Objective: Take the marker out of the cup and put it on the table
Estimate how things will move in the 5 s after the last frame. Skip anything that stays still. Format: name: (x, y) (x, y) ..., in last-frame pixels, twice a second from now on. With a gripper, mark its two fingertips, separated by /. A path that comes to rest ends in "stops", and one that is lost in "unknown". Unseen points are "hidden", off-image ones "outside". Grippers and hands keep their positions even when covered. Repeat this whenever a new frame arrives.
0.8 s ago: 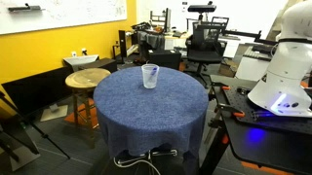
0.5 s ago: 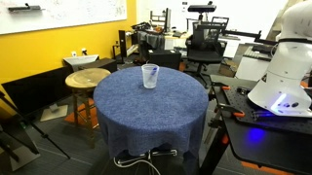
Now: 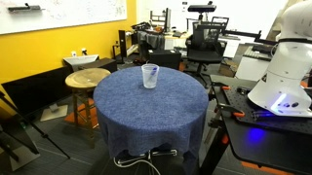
gripper: outside (209, 2)/(217, 0) (193, 16)/(195, 15) (183, 30)/(183, 29) (172, 37)/(170, 36) (161, 45)/(155, 43) (158, 50)/(149, 48) (159, 58)/(148, 57) (159, 63)/(146, 62) (158, 66)/(147, 65) (159, 68)/(149, 67)

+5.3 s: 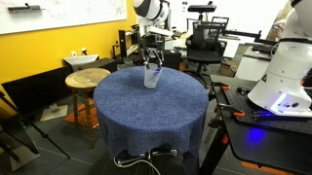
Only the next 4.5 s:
marker with blue cap: (153, 77) (150, 77) (147, 76) (153, 67) (159, 58) (165, 51) (177, 72) (181, 82) (184, 97) (184, 93)
clear plastic cup: (153, 76) (150, 76) (147, 76) (146, 76) (145, 75) stops
gripper: (159, 70)/(149, 69) (155, 71)/(150, 71) (152, 70)/(149, 70) (148, 59)/(144, 58) (152, 42)/(149, 40) (173, 42)/(171, 41) (182, 64)/(181, 63) (184, 73)/(183, 73) (182, 71)/(179, 72) (178, 66)/(174, 66)

